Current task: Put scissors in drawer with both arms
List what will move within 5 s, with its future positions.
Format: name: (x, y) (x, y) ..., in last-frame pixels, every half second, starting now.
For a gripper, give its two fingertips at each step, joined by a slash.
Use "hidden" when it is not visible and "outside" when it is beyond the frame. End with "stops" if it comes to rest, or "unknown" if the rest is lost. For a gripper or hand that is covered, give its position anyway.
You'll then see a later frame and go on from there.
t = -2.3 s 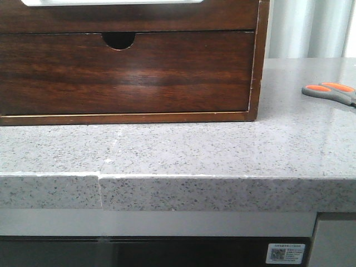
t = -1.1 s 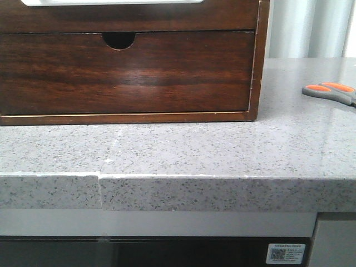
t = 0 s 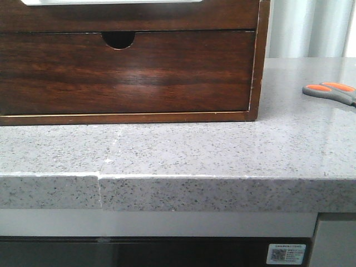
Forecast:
dark wooden drawer with white handle: (127, 14) (127, 14) (127, 14) (127, 14) (127, 14) (128, 13) (134, 15) (139, 19) stops
left gripper: outside outside outside (63, 8)/(55, 3) (91, 11)/(79, 4) (86, 3)/(72, 2) (70, 2)/(61, 1) (59, 8)/(51, 4) outside outside outside

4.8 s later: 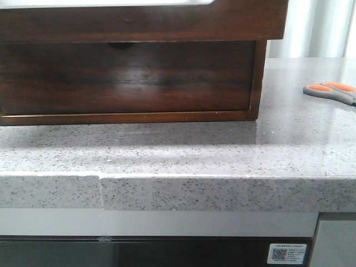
right gripper: outside (352, 61)/(355, 53) (340, 93)/(346, 82) (340, 107)/(346, 97) (342, 109)/(346, 101) outside outside outside outside outside outside

